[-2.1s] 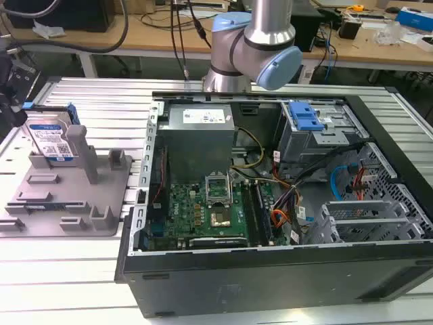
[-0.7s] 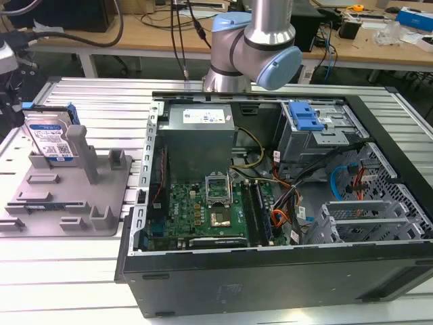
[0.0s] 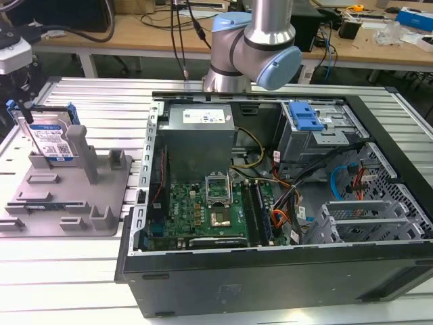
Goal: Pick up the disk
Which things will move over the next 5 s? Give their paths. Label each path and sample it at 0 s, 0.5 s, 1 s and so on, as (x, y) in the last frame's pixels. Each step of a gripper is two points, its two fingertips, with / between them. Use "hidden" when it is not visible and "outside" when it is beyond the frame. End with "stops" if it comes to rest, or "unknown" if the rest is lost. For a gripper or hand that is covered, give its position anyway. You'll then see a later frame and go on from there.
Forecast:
robot gripper: (30, 122)/(0, 124) (32, 121)/(0, 127) (32, 121)/(0, 130) (32, 121)/(0, 133) (31, 120)/(4, 136) (29, 120)/(9, 137) (29, 119)/(12, 137) (28, 119)/(13, 137) (28, 118)/(14, 136) stops

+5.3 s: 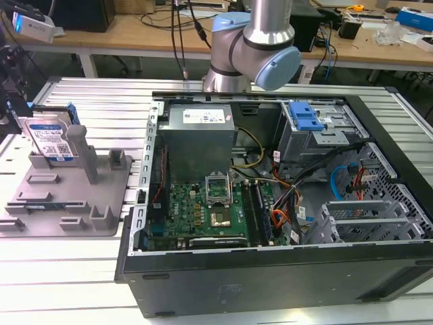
robot gripper: (28, 116)/(16, 133) (29, 108)/(17, 125) (29, 102)/(17, 118) (27, 96)/(16, 112) (26, 91)/(14, 107) (25, 86)/(13, 102) (25, 87)/(13, 102) (26, 89)/(14, 104) (27, 93)/(16, 108) (29, 97)/(18, 112) (31, 101)/(19, 116)

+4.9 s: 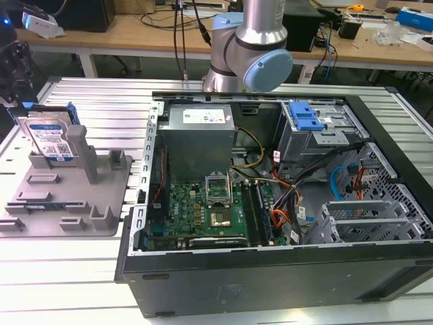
robot gripper: (30, 100)/(19, 115) (32, 103)/(21, 118) (33, 106)/(22, 120) (35, 109)/(24, 123) (35, 110)/(25, 124) (36, 112)/(26, 126) (37, 113)/(26, 127) (37, 113)/(27, 128) (37, 114)/(27, 129) (34, 118)/(28, 128) (32, 119)/(29, 127)

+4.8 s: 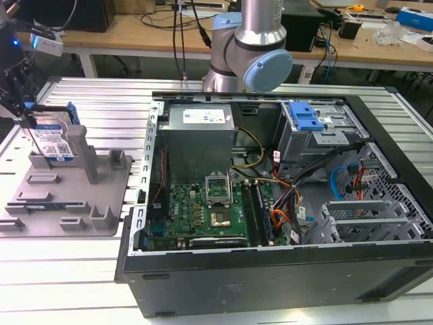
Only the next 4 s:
hard disk in blue caddy: (51, 135) (51, 133) (50, 132) (49, 128) (41, 114) (34, 97) (26, 81) (20, 65) (13, 50)
robot gripper: (32, 120)/(29, 127) (32, 118)/(28, 126) (31, 117)/(27, 124) (29, 113)/(24, 120) (20, 97)/(15, 105) (9, 78)/(6, 86) (2, 59)/(0, 67) (1, 42)/(0, 50) (0, 24)/(0, 32)

